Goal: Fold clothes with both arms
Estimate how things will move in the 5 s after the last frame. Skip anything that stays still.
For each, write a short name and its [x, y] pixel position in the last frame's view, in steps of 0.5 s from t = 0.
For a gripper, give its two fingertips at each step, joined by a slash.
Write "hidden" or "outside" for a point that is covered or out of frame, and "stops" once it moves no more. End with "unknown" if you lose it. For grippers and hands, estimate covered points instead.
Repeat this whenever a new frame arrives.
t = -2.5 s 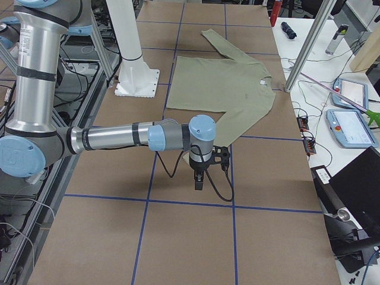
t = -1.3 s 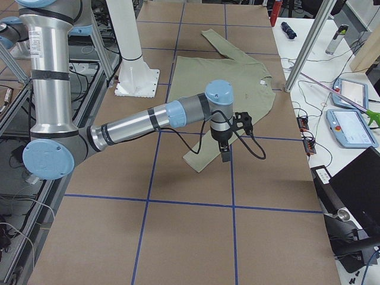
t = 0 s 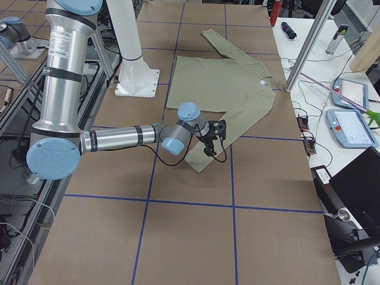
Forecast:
robot's right gripper: [215, 140]/[214, 155] [204, 154]/[203, 166] [202, 161]/[200, 172] [202, 164]/[200, 174] [202, 162]/[201, 172] [202, 162]/[201, 172] [201, 167]/[200, 169] [202, 160]/[202, 160] [210, 149]/[210, 149] [232, 125]/[232, 126] [248, 87]/[248, 87]

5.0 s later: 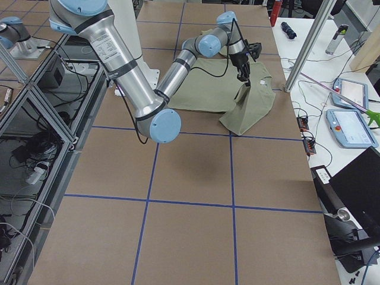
robot's left gripper: outside outside outside outside outside outside outside/[213, 0] [212, 10]/[208, 15] [209, 21]/[204, 26] [207, 26]/[201, 31] [204, 30]/[199, 34]
robot's right gripper: [249, 84]/[249, 84] [260, 52]/[260, 53] [252, 47]/[252, 48] [245, 43]/[245, 44] [244, 33]/[243, 37] [247, 29]/[244, 38] [246, 46]/[246, 55] [241, 78]/[246, 90] [232, 108]/[238, 123] [230, 111]/[236, 127] [229, 113]/[234, 129]

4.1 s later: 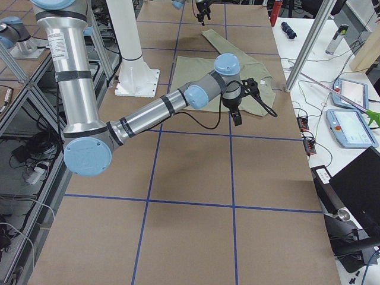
robot's left gripper: [209, 22]/[204, 27] [206, 26]/[200, 31] [204, 31]/[199, 34] [203, 32]/[200, 34] [203, 33]/[203, 33] [210, 31]/[210, 31] [232, 30]/[232, 30] [250, 29]/[250, 29] [256, 56]/[256, 56] [245, 82]/[245, 82] [240, 89]/[237, 92]
robot's right gripper: [231, 109]/[237, 124] [230, 111]/[235, 127] [229, 113]/[234, 129] [228, 113]/[234, 129] [227, 114]/[232, 130] [228, 115]/[233, 131] [228, 116]/[233, 132] stops

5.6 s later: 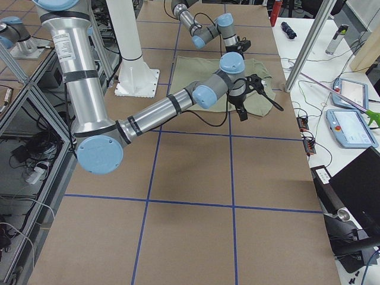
robot's left gripper: [242, 70]/[236, 76] [242, 40]/[236, 47] [238, 18]/[231, 25] stops
robot's right gripper: [235, 105]/[242, 120] [243, 85]/[248, 97] [244, 74]/[248, 82] [238, 82]/[243, 86] [235, 88]/[240, 90] [235, 89]/[238, 91] [234, 90]/[237, 91] [237, 90]/[237, 90] [250, 93]/[250, 93] [256, 99]/[256, 99] [257, 102]/[257, 102]

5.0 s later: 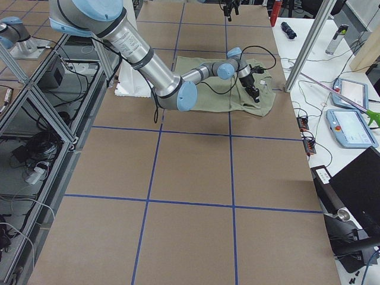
robot's left gripper: [237, 16]/[230, 22] [236, 15]/[230, 21] [226, 13]/[221, 18] [209, 24]/[207, 27] [192, 43]/[192, 46] [180, 55]/[181, 56] stops
robot's right gripper: [257, 102]/[258, 102] [252, 94]/[257, 99] [228, 83]/[230, 93] [196, 81]/[194, 92] [183, 86]/[180, 97] [181, 86]/[177, 96] [182, 86]/[177, 97] [182, 86]/[177, 97] [182, 86]/[177, 98] [182, 87]/[177, 99] [180, 92]/[175, 102]

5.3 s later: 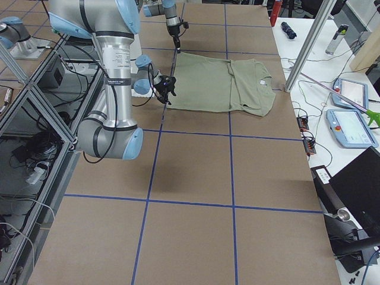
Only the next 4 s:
olive green long-sleeved shirt: [220, 85] [220, 85] [220, 84] [220, 84] [220, 84] [220, 82] [214, 80] [209, 79] [215, 82]
robot's left gripper: [179, 55]/[179, 55] [179, 53]/[179, 53] [179, 53]/[179, 53] [179, 53]/[179, 53] [179, 53]/[179, 53] [177, 50]/[177, 50] [170, 29]/[170, 29] [181, 27]/[181, 27] [207, 34]/[207, 34]
robot's right gripper: [175, 96]/[171, 104] [170, 100]/[167, 108] [171, 103]/[167, 110] [171, 103]/[167, 109] [169, 104]/[168, 106] [169, 100]/[169, 100] [161, 78]/[161, 78] [171, 72]/[171, 72] [204, 76]/[204, 76]

